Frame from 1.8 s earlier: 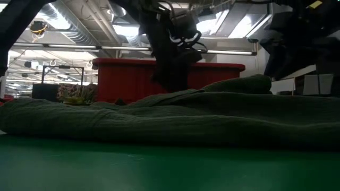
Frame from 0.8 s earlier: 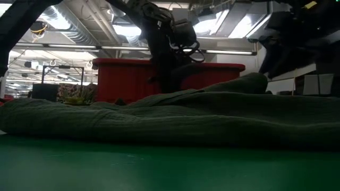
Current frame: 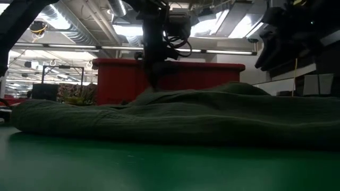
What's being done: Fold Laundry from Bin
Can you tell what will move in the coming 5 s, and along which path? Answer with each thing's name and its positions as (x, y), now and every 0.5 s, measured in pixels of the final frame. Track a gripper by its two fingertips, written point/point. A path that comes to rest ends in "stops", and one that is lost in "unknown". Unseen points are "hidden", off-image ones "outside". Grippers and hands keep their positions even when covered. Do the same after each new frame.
green cloth garment: (191, 118) (191, 118) (191, 118) (191, 118) (192, 118) (194, 114) (199, 108) (204, 103) (199, 107) (197, 115) (197, 115)
left gripper: (154, 90)/(157, 90) (154, 91)/(157, 91) (155, 91)/(157, 91) (155, 92)/(158, 92) (156, 86)/(159, 86) (156, 64)/(159, 64) (139, 57)/(143, 57) (123, 51)/(126, 50) (81, 72)/(86, 72) (63, 89)/(72, 88) (102, 81)/(109, 80)
right gripper: (256, 67)/(264, 71) (265, 80)/(276, 83) (274, 93)/(287, 95) (283, 104)/(297, 105) (292, 103)/(298, 103) (298, 88)/(302, 88) (311, 62)/(316, 62) (325, 36)/(329, 35) outside outside outside

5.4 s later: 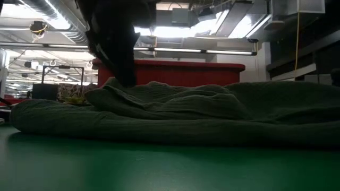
green cloth garment: (197, 115) (197, 116) (193, 115) (191, 114) (191, 114) (191, 114) (191, 114) (191, 114) (189, 115) (189, 118) (189, 120)
left gripper: (125, 87)/(133, 85) (105, 109)/(111, 109) (60, 105)/(66, 103) (51, 100)/(69, 97) (160, 67)/(168, 66) (179, 81)/(187, 79) (180, 86)/(186, 83) (168, 88)/(173, 86) (134, 96)/(140, 96) (111, 105)/(117, 105) (106, 107)/(112, 107)
right gripper: outside outside outside outside outside outside (318, 86)/(333, 90) (319, 94)/(328, 95) (324, 101)/(332, 101) (325, 106)/(332, 106) (322, 110)/(329, 110)

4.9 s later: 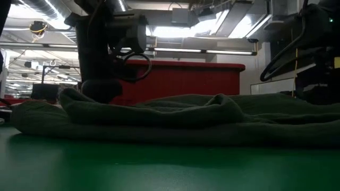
green cloth garment: (189, 120) (190, 119) (190, 119) (188, 120) (184, 120) (176, 121) (173, 121) stops
left gripper: (98, 112)/(104, 112) (137, 88)/(141, 87) (129, 80)/(133, 79) (96, 99)/(104, 99) (68, 115)/(77, 115) (57, 114)/(66, 114) (84, 104)/(93, 103) (136, 88)/(147, 85) (189, 71)/(200, 66) (202, 91)/(211, 86) (188, 122)/(196, 120)
right gripper: (322, 110)/(329, 110) (322, 110)/(329, 110) (322, 108)/(329, 108) (328, 105)/(334, 105) (332, 102)/(338, 102) outside outside outside outside outside outside

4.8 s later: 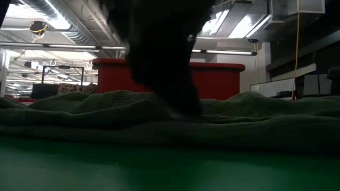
left gripper: (193, 117)/(201, 114) (180, 131)/(189, 129) (180, 131)/(190, 129) (180, 131)/(190, 130) (181, 131)/(191, 130) stops

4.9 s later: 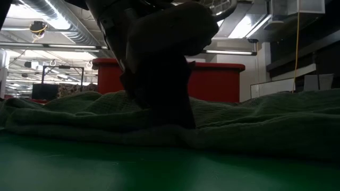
green cloth garment: (177, 123) (180, 124) (186, 126) (186, 126) (186, 126) (185, 126) (181, 126) (173, 126) stops
left gripper: (183, 132)/(193, 130) (184, 132)/(194, 130) (189, 132)/(199, 130) (207, 114)/(218, 111) (225, 96)/(237, 91) (213, 95)/(225, 91) (144, 115)/(153, 114) (135, 107)/(146, 106) (188, 87)/(201, 83) (241, 67)/(257, 59) (236, 92)/(251, 87)

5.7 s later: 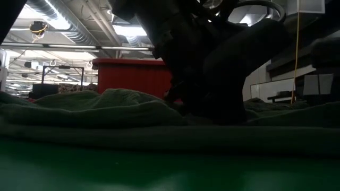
green cloth garment: (171, 125) (172, 124) (173, 123) (173, 123) (173, 126) (173, 128) (173, 128) (173, 128) (174, 129) (175, 129) (176, 129)
left gripper: (228, 127)/(243, 125) (230, 125)/(244, 123) (232, 124)/(246, 122) (236, 124)/(250, 122) (256, 121)/(268, 118) (271, 121)/(284, 117) (282, 122)/(295, 118) (286, 122)/(300, 118) (293, 121)/(307, 116) (303, 110)/(322, 104) (303, 81)/(330, 71)

